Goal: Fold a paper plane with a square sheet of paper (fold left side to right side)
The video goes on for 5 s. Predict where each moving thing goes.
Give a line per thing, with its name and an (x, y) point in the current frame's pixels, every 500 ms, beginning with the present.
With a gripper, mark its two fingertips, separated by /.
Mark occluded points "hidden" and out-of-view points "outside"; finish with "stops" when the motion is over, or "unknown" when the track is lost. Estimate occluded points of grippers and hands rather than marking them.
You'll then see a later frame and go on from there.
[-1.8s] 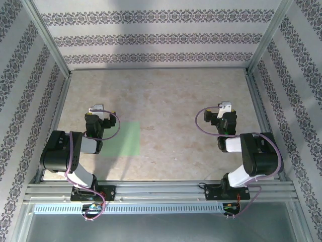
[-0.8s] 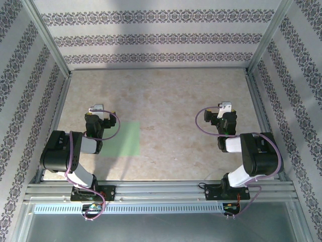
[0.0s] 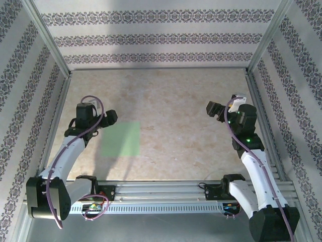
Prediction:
light green paper sheet: (121, 139) (121, 139) (121, 139) (134, 135) (145, 132) (151, 129) (156, 127) stops
robot's left gripper: (100, 119)/(114, 114) (118, 134)/(125, 131) (122, 139)/(127, 137) (134, 138)/(139, 136) (150, 133)/(153, 131) (159, 128)/(162, 126) (160, 121)/(165, 119) (144, 126)/(146, 125) (145, 132)/(146, 132) stops
robot's right gripper: (211, 102)/(227, 106) (198, 111)/(211, 115) (196, 113)/(209, 117) (198, 113)/(212, 117) (200, 115)/(214, 119) (200, 116)/(215, 121) (195, 115)/(211, 119) (168, 113)/(184, 110) (162, 116)/(176, 112) (160, 117)/(174, 113) (157, 121)/(169, 117)

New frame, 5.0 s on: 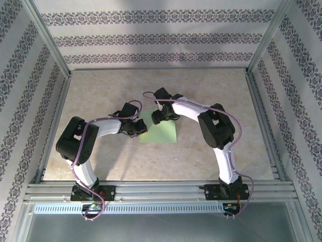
light green paper sheet: (157, 126) (156, 126) (164, 121) (173, 116) (181, 110) (171, 117) (169, 118) (169, 126) (160, 134) stops
robot's left gripper: (145, 132)/(146, 131) (145, 132)/(147, 131) (142, 128)/(145, 127) (134, 117)/(143, 116) (144, 103)/(149, 111) (157, 104)/(157, 113) (158, 110)/(158, 110) (158, 120)/(158, 120) (149, 129)/(149, 129) stops
robot's right gripper: (157, 121)/(169, 117) (158, 123)/(165, 121) (160, 124)/(164, 123) (172, 110)/(175, 111) (180, 106)/(181, 105) (171, 116)/(171, 115) (174, 111)/(177, 108) (179, 110)/(188, 110) (175, 126)/(175, 127) (174, 133)/(174, 133) (174, 134)/(174, 134)

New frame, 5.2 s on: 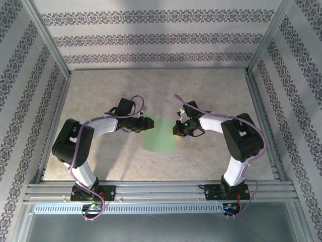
robot's left gripper: (150, 129)/(155, 127) (156, 124)/(162, 122) (159, 127)/(164, 125) (162, 127)/(162, 127) (162, 127)/(162, 127) (162, 127)/(162, 127) (162, 128)/(163, 127) (154, 123)/(160, 122) (153, 132)/(161, 132) stops
robot's right gripper: (174, 134)/(174, 134) (173, 134)/(174, 134) (173, 134)/(173, 134) (172, 134)/(173, 134) (175, 127)/(182, 130) (166, 131)/(170, 134) (166, 132)/(167, 132) (168, 134)/(169, 134) (170, 134)/(170, 134) (169, 134)/(170, 134) (171, 132)/(176, 134)

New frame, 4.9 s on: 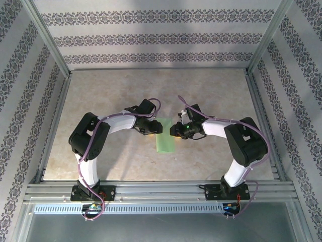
robot's right gripper: (170, 134)/(174, 135) (183, 127)/(188, 129) (185, 129)/(190, 130) (185, 128)/(190, 130) (185, 129)/(190, 130) (185, 129)/(190, 130) (183, 129)/(188, 131) (178, 134)/(182, 135) (172, 135)/(172, 135) (168, 137)/(168, 137) (168, 138)/(168, 138)

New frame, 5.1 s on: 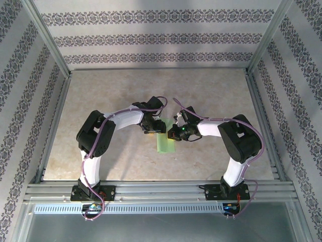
robot's left gripper: (154, 133)/(163, 133) (155, 123)/(161, 123) (163, 133)/(164, 132) (160, 135)/(162, 135) (157, 136)/(158, 136) (150, 129)/(151, 129) (158, 132)/(159, 132) (161, 137)/(161, 137) stops
robot's right gripper: (168, 138)/(168, 138) (168, 138)/(168, 138) (168, 138)/(168, 138) (168, 138)/(168, 138) (168, 138)/(168, 138) (168, 138)/(168, 138) (168, 138)/(168, 138) (168, 138)/(168, 138) (168, 138)/(168, 138) (171, 135)/(171, 135) (165, 126)/(165, 126)

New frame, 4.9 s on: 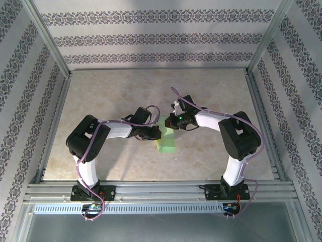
robot's left gripper: (161, 138)/(161, 138) (161, 137)/(161, 137) (160, 140)/(160, 140) (156, 147)/(157, 147) (159, 138)/(160, 138) (161, 143)/(162, 143) (159, 147)/(160, 147) (157, 152)/(158, 152) (156, 150)/(156, 150) (160, 136)/(160, 136) (160, 140)/(161, 140)

